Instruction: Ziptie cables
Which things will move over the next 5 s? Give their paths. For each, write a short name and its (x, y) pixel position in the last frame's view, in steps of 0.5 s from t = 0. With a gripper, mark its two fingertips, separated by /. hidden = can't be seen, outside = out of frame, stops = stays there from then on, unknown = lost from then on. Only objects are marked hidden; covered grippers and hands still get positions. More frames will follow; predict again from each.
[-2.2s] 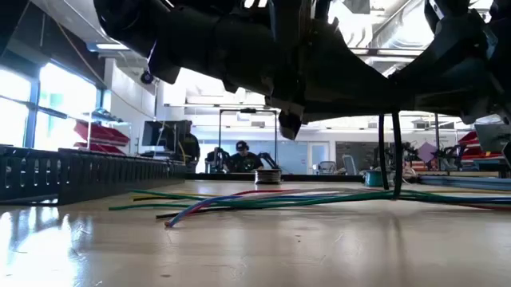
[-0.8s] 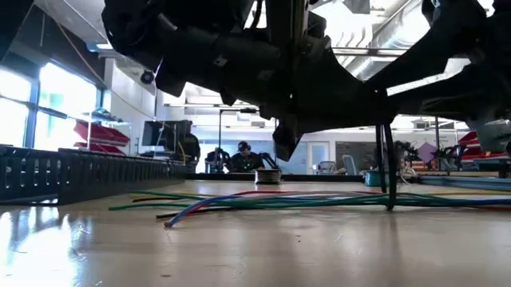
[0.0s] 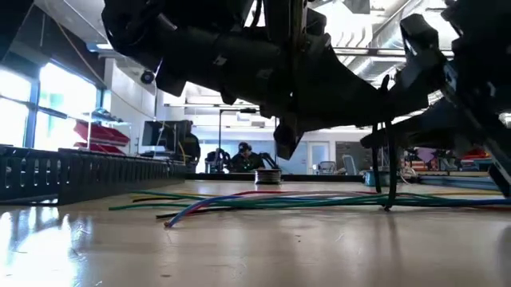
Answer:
black zip tie: (385, 150) (382, 141) (383, 138) (386, 144) (390, 145) (406, 150) (417, 156) (415, 165) (411, 170) (405, 171) (402, 169)
left gripper: (392, 114)/(390, 104) (391, 113)/(390, 104) (395, 107)/(393, 97) (393, 108)/(390, 98) (395, 112)/(392, 103) (426, 116)/(424, 108) (451, 126)/(449, 119) (453, 145)/(450, 139) (449, 154)/(446, 148) stops
right gripper: (383, 104)/(362, 143) (379, 101)/(359, 128) (378, 88)/(373, 107) (375, 86)/(378, 102) (391, 100)/(405, 121) (453, 91)/(468, 115) (490, 96)/(501, 119) (464, 122)/(474, 141) (435, 134)/(448, 150) (436, 141)/(442, 153) (444, 143)/(449, 153)

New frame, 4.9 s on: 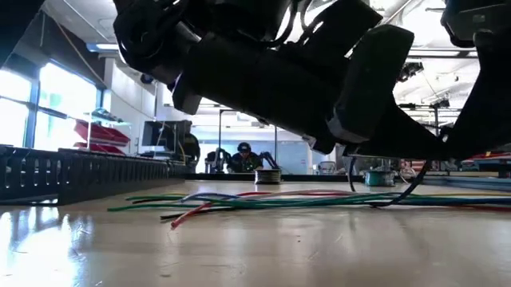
bundle of multicolored wires: (329, 199) (329, 197) (329, 199) (329, 198) (329, 196) (330, 192) (333, 179) (335, 191) (338, 203) (339, 208) (339, 208)
black zip tie: (399, 171) (413, 161) (415, 161) (414, 159) (416, 156) (417, 157) (435, 152) (462, 172) (488, 191) (501, 202) (505, 205)
left gripper: (450, 154)/(446, 147) (444, 152)/(441, 145) (439, 152)/(437, 146) (439, 149)/(437, 143) (444, 144)/(441, 139) (446, 145)/(442, 140) (445, 142)/(443, 137) (458, 129)/(457, 123) (471, 116)/(470, 110) (478, 107)/(478, 101) (484, 99)/(484, 93)
right gripper: (444, 143)/(449, 153) outside outside outside (435, 125)/(459, 129) (442, 130)/(454, 132) outside outside outside outside outside

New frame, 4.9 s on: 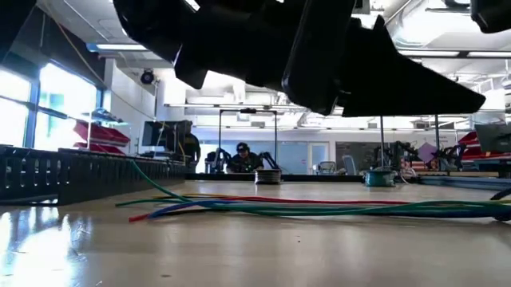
bundle of multicolored wires: (339, 208) (339, 208) (339, 208) (332, 207) (315, 206) (312, 207) (314, 209) (315, 210) (315, 211) stops
black zip tie: (505, 205) (505, 205) (505, 205) (493, 203) (464, 198) (465, 200) (473, 203) (481, 207) (493, 203) (495, 207) (495, 212)
left gripper: (481, 103)/(481, 96) (492, 96)/(492, 89) (500, 104)/(500, 98) (507, 108)/(507, 101) (509, 112)/(509, 104) (509, 133)/(509, 124) (509, 159)/(509, 149) (509, 185)/(509, 174) (509, 177)/(509, 166) (509, 179)/(509, 168) (509, 186)/(509, 174)

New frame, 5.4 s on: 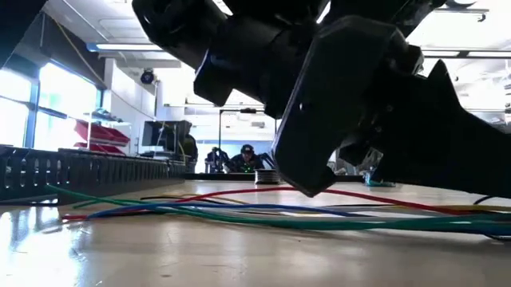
bundle of multicolored wires: (311, 214) (311, 214) (309, 214) (307, 214) (305, 214) (303, 216) (296, 218) (279, 221) (279, 221) (277, 223) (265, 232)
black zip tie: (495, 216) (493, 217) (494, 218) (495, 218) (493, 217) (488, 216) (495, 212) (470, 213) (463, 210) (456, 210) (415, 213)
left gripper: (509, 191)/(509, 179) (509, 197)/(509, 185) (509, 204)/(509, 191) (509, 210)/(509, 197) (509, 209)/(509, 195) (509, 206)/(509, 193) (509, 208)/(509, 195) (487, 203)/(500, 191) (419, 126)/(436, 114) (301, 188)/(309, 185) (218, 92)/(226, 89)
right gripper: outside outside outside outside outside outside outside outside outside (470, 182)/(482, 186) (452, 200)/(463, 203)

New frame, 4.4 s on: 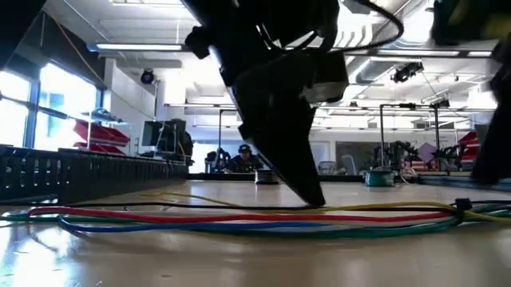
bundle of multicolored wires: (279, 221) (267, 230) (259, 234) stops
black zip tie: (463, 210) (422, 213) (398, 214) stops
black slotted cable duct: (96, 174) (96, 174) (96, 174) (96, 174) (99, 174) (111, 174) (157, 175) (202, 176) (229, 177) stops
left gripper: (316, 206)/(323, 202) (233, 109)/(241, 106) (172, 74)/(178, 73) (158, 132)/(163, 130) (161, 167)/(167, 166) (161, 166)/(172, 164) (177, 132)/(207, 133) (193, 99)/(242, 102) (202, 79)/(263, 83) outside (185, 180)/(201, 175)
right gripper: (473, 179)/(485, 183) (455, 197)/(466, 200) (435, 190)/(447, 195) (422, 149)/(438, 155) (425, 126)/(447, 131) (435, 122)/(457, 126) (449, 108)/(465, 112) (462, 94)/(473, 98) (470, 86)/(478, 90) outside outside

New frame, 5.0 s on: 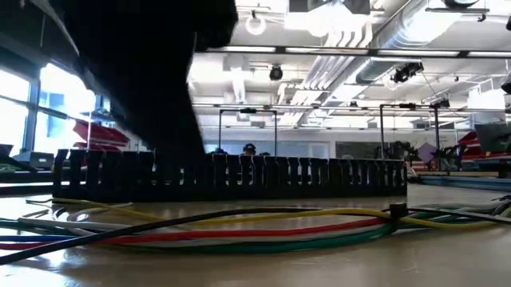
bundle of multicolored wires: (259, 233) (259, 234) (259, 234) (259, 234) (259, 234) (259, 234) (261, 222) (264, 207) (267, 193) (277, 144) (290, 86)
black zip tie: (398, 215) (397, 214) (397, 215) (397, 215) (397, 215) (397, 215) (368, 205) (332, 192) (296, 180) hidden hidden
black slotted cable duct: (229, 177) (216, 178) (222, 177) (229, 176) stops
left gripper: (185, 180)/(201, 175) (91, 220)/(107, 219) (105, 199)/(120, 198) (119, 179)/(133, 177) (59, 177)/(99, 181) (133, 154)/(153, 153) (218, 136)/(232, 130) (297, 121)/(311, 111) (375, 107)/(390, 92) outside outside
right gripper: outside outside outside (469, 136)/(488, 151) (480, 146)/(493, 156) outside outside outside (408, 89)/(419, 100) (398, 88)/(408, 97) (386, 85)/(393, 92)

